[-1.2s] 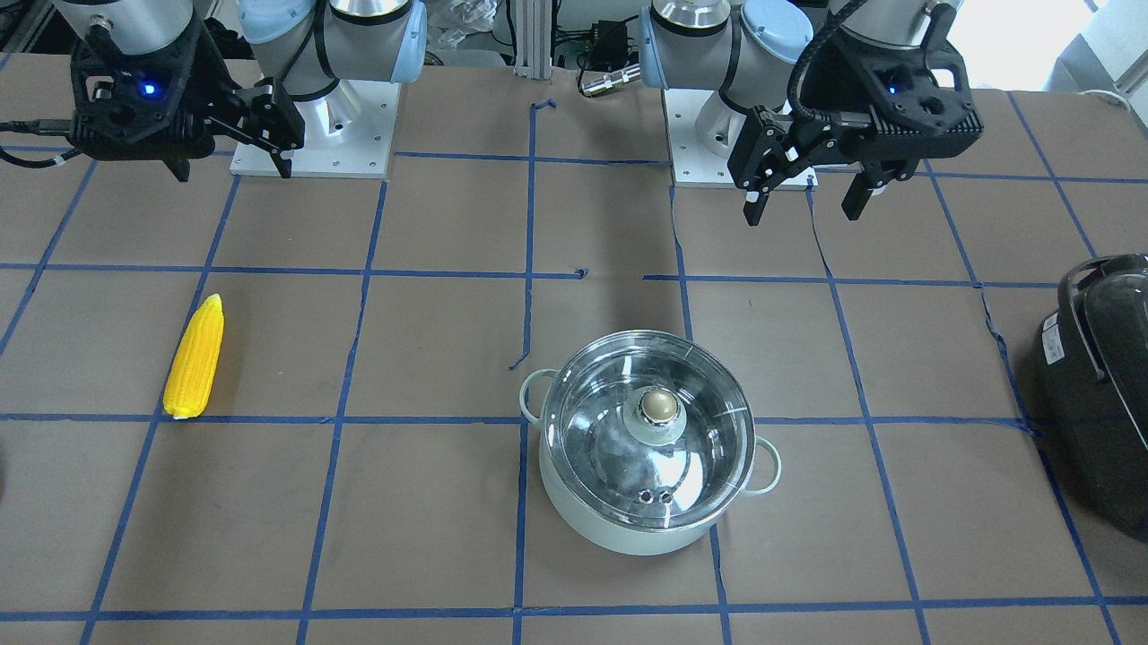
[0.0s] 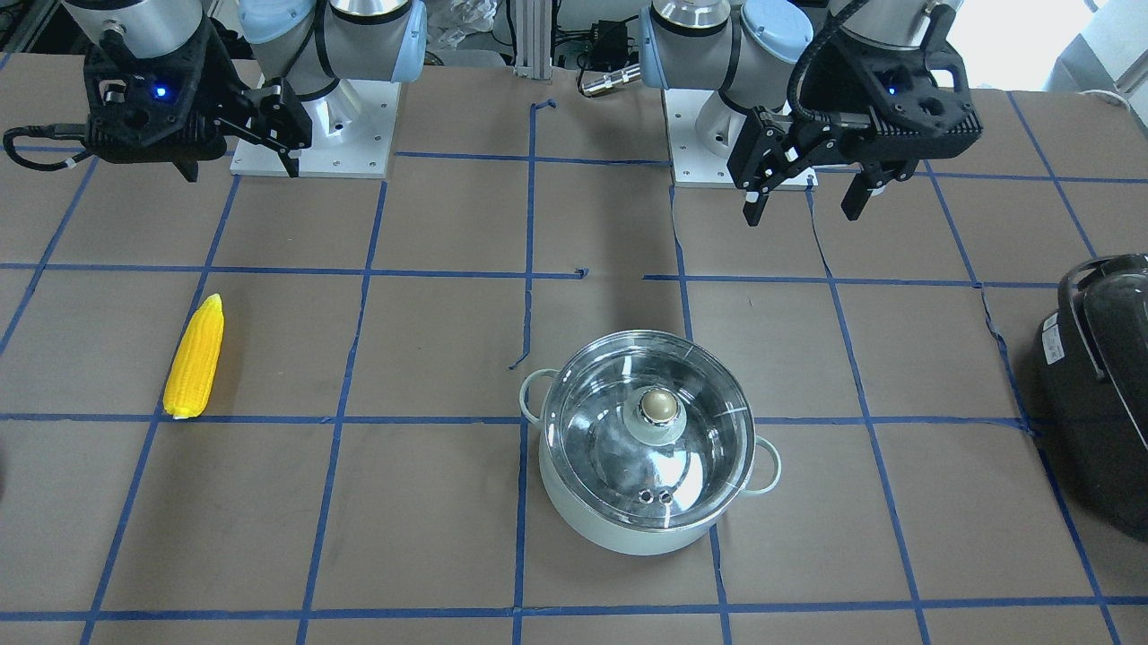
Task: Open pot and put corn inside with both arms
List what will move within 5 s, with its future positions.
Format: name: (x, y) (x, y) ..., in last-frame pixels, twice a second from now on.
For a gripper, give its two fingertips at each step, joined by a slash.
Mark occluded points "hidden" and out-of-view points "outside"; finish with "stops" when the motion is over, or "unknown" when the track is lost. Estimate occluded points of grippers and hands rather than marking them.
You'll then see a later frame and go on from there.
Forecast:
yellow corn cob: (194, 357) (194, 357) (194, 357) (194, 357) (194, 357) (194, 357) (194, 357) (194, 357) (194, 357) (217, 371) (247, 391)
glass pot lid: (648, 426) (648, 426) (648, 426) (648, 426) (648, 426) (648, 426) (648, 426) (709, 421) (773, 415) (820, 424) (860, 437)
robot's left gripper: (843, 215)/(753, 220) (843, 216)/(753, 220) (839, 231)/(750, 236) (765, 322)/(676, 327) (703, 401)/(622, 407) (695, 414)/(617, 420) (689, 414)/(626, 417) (684, 413)/(641, 415) (773, 392)/(728, 396) (916, 410)/(875, 410) (931, 440)/(893, 439)
robot's right gripper: (291, 169)/(197, 172) (293, 170)/(198, 174) (291, 168)/(197, 172) (277, 170)/(183, 170) (198, 222)/(106, 211) (188, 310)/(105, 308) (205, 338)/(130, 341) (211, 358)/(140, 361) (225, 366)/(160, 366) (211, 373)/(178, 372) (190, 403)/(154, 401)

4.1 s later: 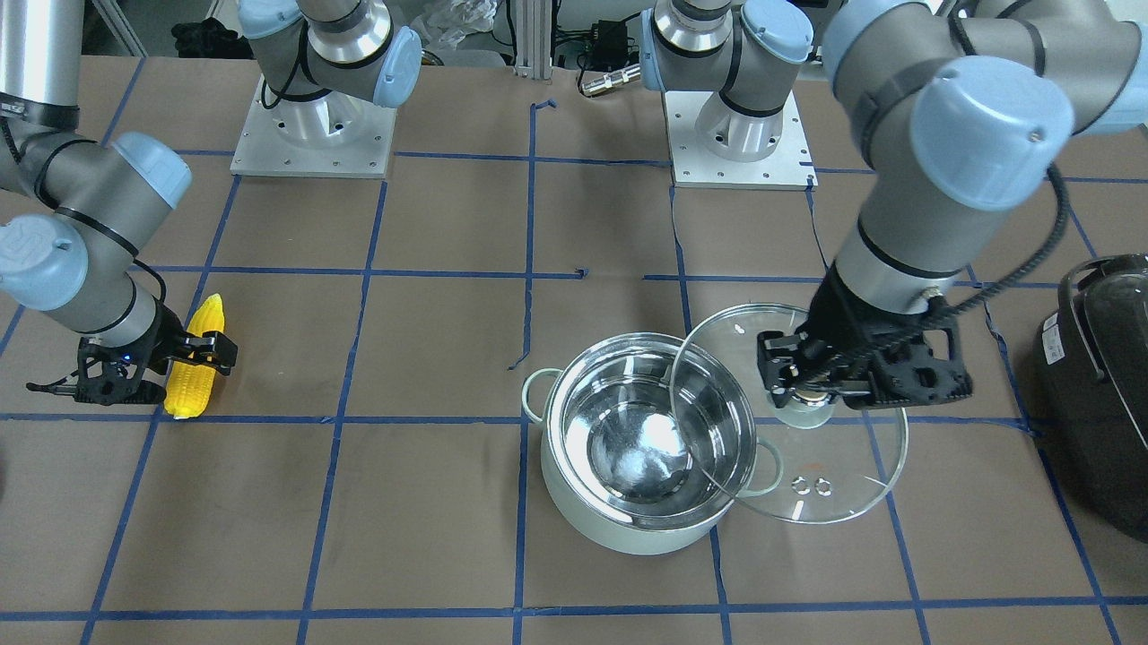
yellow corn cob: (194, 357) (224, 376) (255, 396) (319, 412) (481, 421) (600, 429) (630, 436) (647, 441) stops
glass pot lid: (789, 414) (830, 427) (870, 440) (899, 450) (892, 451) stops
robot's left gripper: (816, 395)/(772, 399) (934, 417)/(894, 417) (924, 442)/(887, 442) (927, 445)/(894, 446) (918, 446)/(885, 447) (926, 446)/(880, 448) (964, 430)/(894, 431) (1011, 351)/(929, 350) (1017, 267)/(927, 267) (905, 239)/(813, 240) (828, 235)/(734, 232)
robot's right gripper: (224, 367)/(161, 367) (204, 376)/(173, 375) (210, 414)/(172, 411) (408, 437)/(376, 433) (584, 438)/(553, 437) (631, 445)/(602, 444) (661, 442)/(632, 441) (687, 430)/(625, 430) (658, 424)/(577, 427) (459, 413)/(372, 415) (305, 314)/(217, 308)

